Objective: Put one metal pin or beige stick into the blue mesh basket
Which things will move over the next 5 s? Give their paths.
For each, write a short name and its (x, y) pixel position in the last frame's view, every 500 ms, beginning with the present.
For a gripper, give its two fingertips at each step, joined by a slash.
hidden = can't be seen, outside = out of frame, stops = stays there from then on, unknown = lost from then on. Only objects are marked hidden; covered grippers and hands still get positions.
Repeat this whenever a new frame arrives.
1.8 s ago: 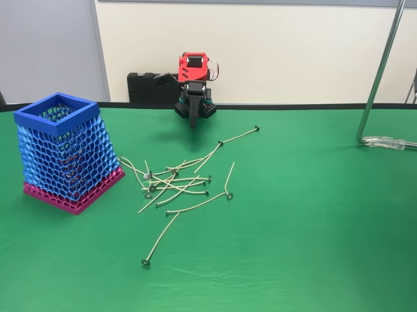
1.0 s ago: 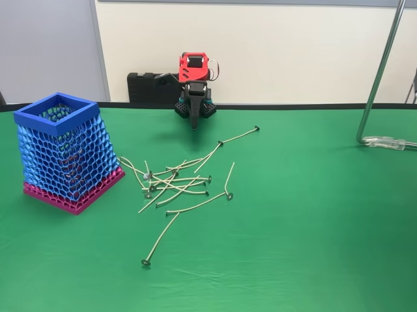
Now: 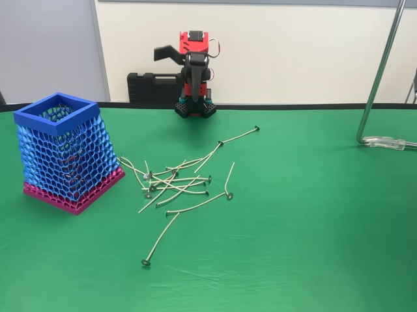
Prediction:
gripper: (196, 102)/(196, 102) (203, 93)/(203, 93) (205, 95)/(205, 95) (203, 104)/(203, 104) (190, 111)/(190, 111) (173, 124)/(173, 124) (169, 130)/(169, 130) (169, 140)/(169, 140) (164, 147)/(168, 147) (164, 155)/(176, 155) (160, 160)/(173, 161)

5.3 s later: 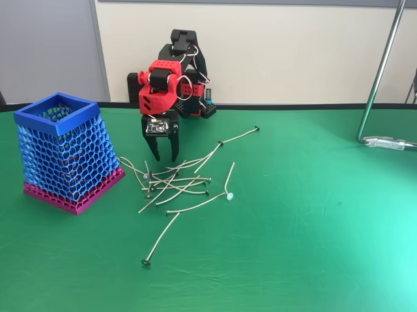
beige stick with metal base: (190, 163) (190, 163) (190, 163) (192, 164) (192, 164) (192, 164) (191, 165) (190, 167) (189, 171) (192, 150) (187, 83)
gripper: (159, 162)/(173, 162) (159, 165)/(173, 165) (159, 168)/(172, 168) (159, 169)/(171, 170) (158, 169)/(169, 170) (158, 168)/(170, 169) (160, 166)/(172, 167) (161, 166)/(171, 167) (162, 166)/(162, 166) (169, 152)/(169, 152) (180, 85)/(180, 85)

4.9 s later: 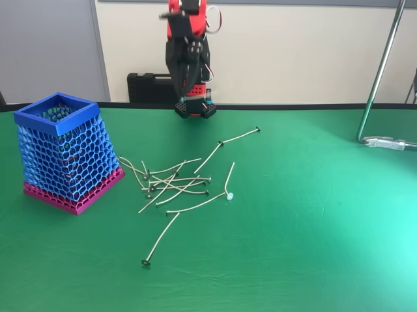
beige stick with metal base: (194, 97) (158, 24) (113, 36) (68, 47) (57, 77) (71, 118) (84, 158) (114, 188) (139, 201) stops
gripper: (181, 99)/(181, 99) (142, 44)/(142, 44) (85, 30)/(85, 30) (48, 60)/(48, 60) (54, 98)/(54, 98) (57, 97)/(57, 97) (53, 96)/(56, 94) (55, 83)/(55, 83) (114, 67)/(114, 67) (185, 101)/(185, 101) (198, 129)/(198, 129)

